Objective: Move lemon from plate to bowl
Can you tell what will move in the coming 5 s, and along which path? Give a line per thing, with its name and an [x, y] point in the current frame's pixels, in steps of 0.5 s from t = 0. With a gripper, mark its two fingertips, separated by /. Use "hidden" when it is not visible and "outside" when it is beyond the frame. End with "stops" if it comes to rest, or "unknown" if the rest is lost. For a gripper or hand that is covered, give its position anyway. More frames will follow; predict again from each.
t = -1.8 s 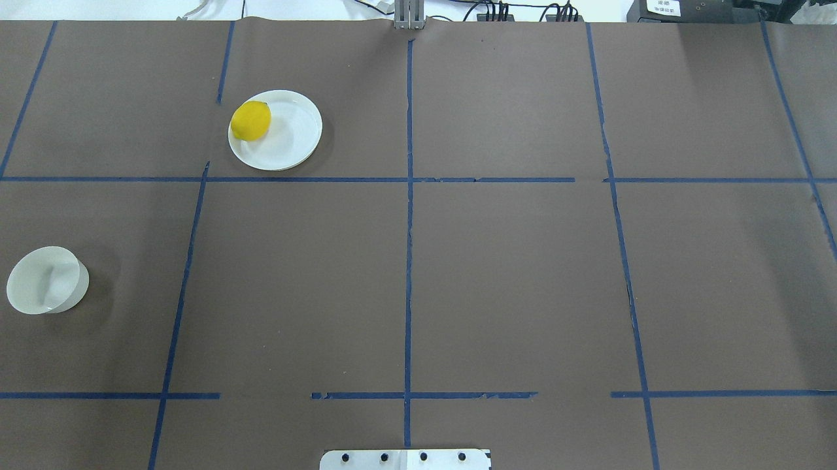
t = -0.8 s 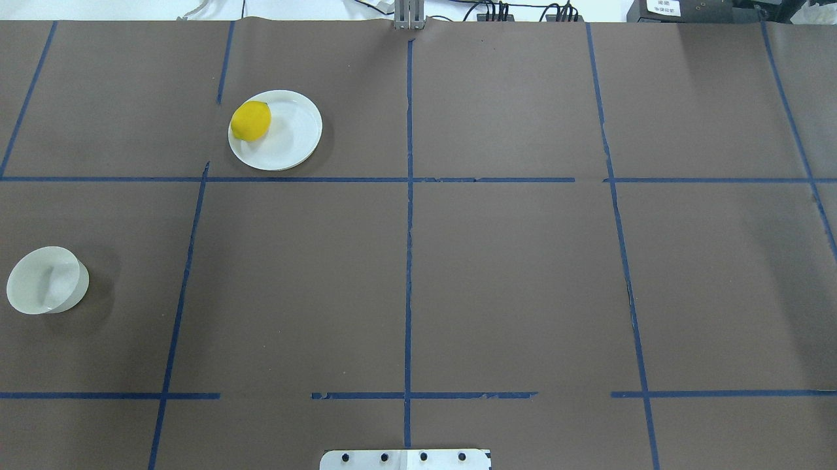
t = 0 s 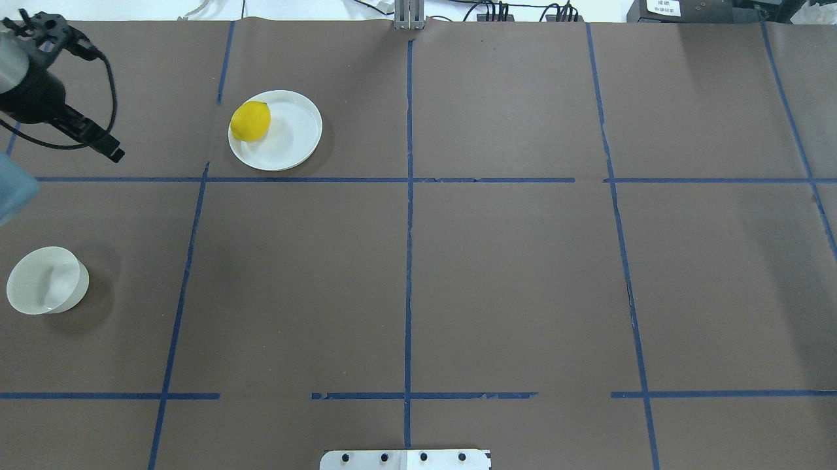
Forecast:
yellow lemon: [250, 121] [250, 121] [250, 121] [250, 121] [250, 121] [250, 121] [244, 108] [184, 119] [103, 154] [31, 212] [17, 252]
black robot gripper: [120, 158]/[86, 140] [200, 119]/[167, 102] [236, 110]/[201, 94] [265, 106]/[228, 90] [273, 123]/[234, 106] [272, 130]/[235, 113] [264, 114]/[227, 99] [205, 123]/[166, 110] [127, 157]/[84, 145] [57, 214]/[10, 204] [43, 253]/[3, 243]

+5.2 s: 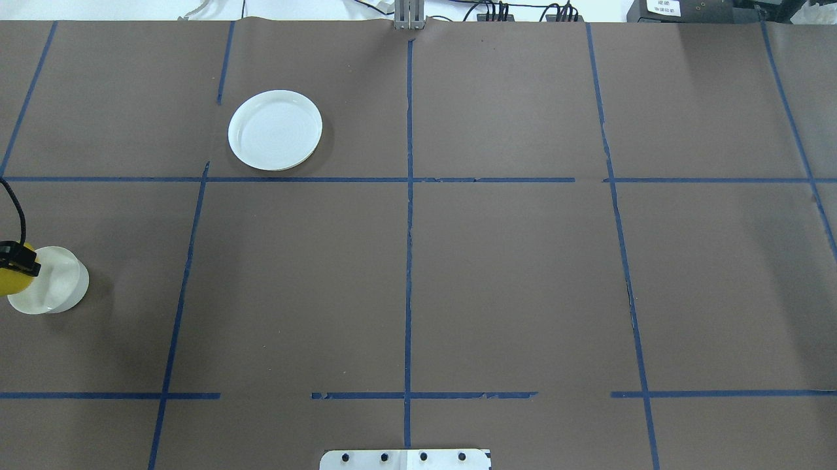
yellow lemon: [10, 270] [20, 271] [41, 279] [48, 282] stops
black robot gripper: [37, 272]/[0, 261] [47, 273]/[0, 262] [54, 272]/[3, 262] [59, 270]/[4, 262] [27, 250]/[1, 241] outside outside outside outside outside outside

